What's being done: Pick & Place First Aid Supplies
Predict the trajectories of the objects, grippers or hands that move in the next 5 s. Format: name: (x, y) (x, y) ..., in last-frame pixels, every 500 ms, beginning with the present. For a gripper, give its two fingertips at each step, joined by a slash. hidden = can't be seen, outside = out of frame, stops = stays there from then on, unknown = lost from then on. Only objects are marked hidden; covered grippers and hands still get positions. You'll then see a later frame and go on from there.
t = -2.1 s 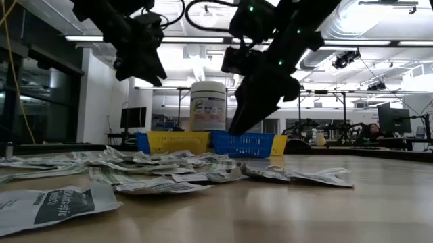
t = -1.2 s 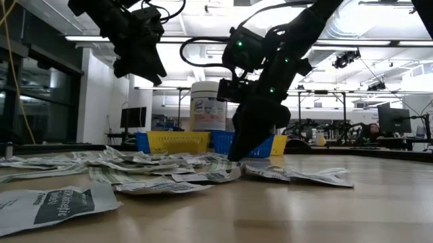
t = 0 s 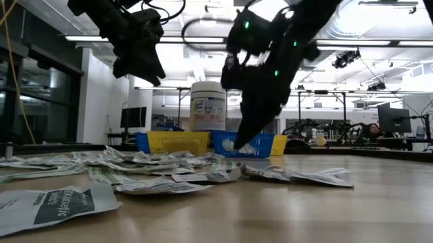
small white first aid packet: (239, 146) (230, 87) (222, 55) (216, 47) hidden hidden hidden hidden hidden (214, 2) (193, 85)
robot's left gripper: (159, 84)/(164, 77) (181, 63)/(185, 54) (198, 59)/(202, 48) (203, 57)/(204, 46) outside outside outside outside outside outside (183, 94)/(183, 94)
robot's right gripper: (236, 149)/(236, 149) (226, 84)/(226, 84) (216, 55)/(216, 55) (216, 7)/(216, 7) outside outside outside outside outside outside outside

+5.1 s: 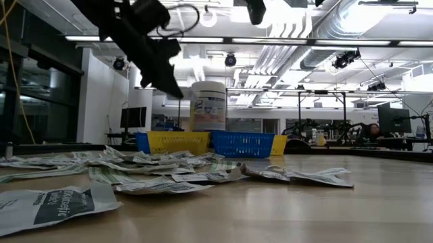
small white first aid packet: (189, 97) (184, 122) hidden hidden hidden hidden hidden hidden hidden hidden hidden
small white first aid packet: (327, 173) (327, 173) (327, 173) (327, 173) (327, 173) (327, 173) (327, 173) (327, 173) (326, 173) (323, 172) (313, 169)
robot's left gripper: (182, 98)/(182, 98) (177, 125)/(177, 125) (179, 117)/(183, 117) (175, 90)/(178, 88) (174, 82)/(176, 78) (177, 76)/(178, 71) (175, 74)/(174, 67) stops
robot's right gripper: outside outside outside/(224, 0) (248, 26)/(250, 44) (322, 53)/(332, 69) (337, 75)/(355, 94) (340, 117)/(363, 139) (339, 154)/(364, 176) (328, 164)/(354, 188) (312, 166)/(332, 185) (320, 177)/(323, 180)

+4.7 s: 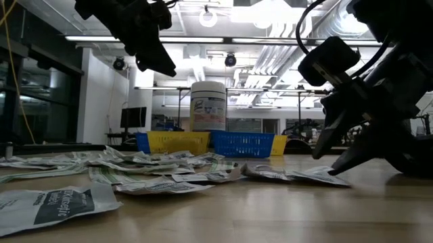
small white first aid packet: (317, 171) (310, 166) (284, 130) (260, 62) (247, 5) (242, 2) (231, 2) (226, 5) (225, 9) (202, 66) (190, 109)
robot's left gripper: (174, 74)/(174, 68) (174, 74)/(174, 68) (174, 74)/(174, 68) (191, 60)/(192, 49) (211, 13)/outside (213, 8)/outside (213, 9)/outside (212, 2)/outside (212, 3)/(212, 3) (195, 61)/(195, 61) (180, 99)/(180, 99)
robot's right gripper: (314, 171)/(327, 183) (321, 178)/(321, 178) (293, 132)/(293, 132) (274, 55)/(274, 55) (268, 3)/(268, 3) (261, 6)/(261, 6) (251, 3)/(251, 3) (241, 13)/(241, 13) (241, 12)/(241, 14) (248, 7)/(249, 24) (251, 11)/(253, 27)

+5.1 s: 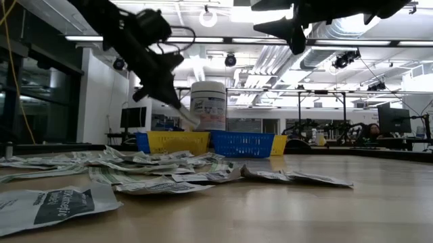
small white first aid packet: (189, 117) (180, 124) hidden hidden hidden hidden hidden hidden hidden hidden hidden
white antiseptic wipe packet: (317, 179) (317, 179) (317, 179) (317, 179) (317, 179) (317, 179) (316, 179) (312, 178) (304, 174) (280, 139) (251, 101)
robot's left gripper: (180, 108)/(180, 108) (178, 120)/(180, 119) (168, 121)/(175, 119) (174, 96)/(180, 91) (180, 75)/(183, 68) (174, 71)/(175, 61) stops
robot's right gripper: (251, 11)/(253, 27) (251, 12)/(253, 28) (251, 14)/(253, 32) (284, 27)/(281, 51) (318, 89)/(312, 109) (309, 159)/(298, 168) (302, 171)/(294, 173) (314, 204)/(307, 200) (310, 202)/(310, 201) (272, 132)/(272, 132) (253, 100)/(253, 100)

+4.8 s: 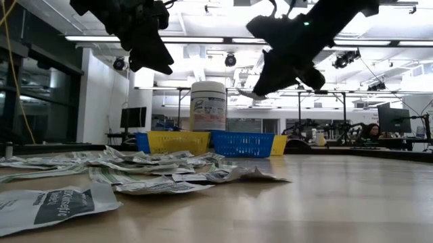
white antiseptic wipe packet: (252, 95) (250, 111) (246, 123) hidden hidden hidden hidden hidden hidden hidden hidden
white antiseptic wipe packet: (259, 173) (259, 173) (259, 173) (259, 173) (259, 173) (259, 173) (259, 173) (259, 173) (259, 173) (255, 172) (247, 162)
robot's right gripper: (255, 98)/(255, 98) (256, 110)/(256, 110) (252, 126)/(252, 126) (248, 125)/(253, 127) (234, 100)/(240, 108) (243, 83)/(242, 94) (247, 128)/(243, 135) (253, 154)/(245, 158) (253, 161)/(245, 162) (253, 175)/(245, 175) (253, 179)/(253, 179)

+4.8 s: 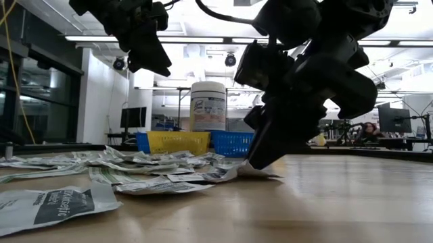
white antiseptic wipe packet: (252, 171) (239, 148) (229, 119) (230, 99) (242, 113) (250, 127) hidden hidden hidden hidden hidden
robot's right gripper: (255, 179)/(251, 178) (256, 172)/(256, 172) (236, 95)/(236, 95) (244, 92)/(244, 92) (257, 111)/(257, 111) (254, 127)/(254, 127) (239, 117)/(247, 121) (217, 100)/(223, 104) (212, 129)/(219, 131) (210, 138)/(220, 139) (202, 146)/(213, 147)

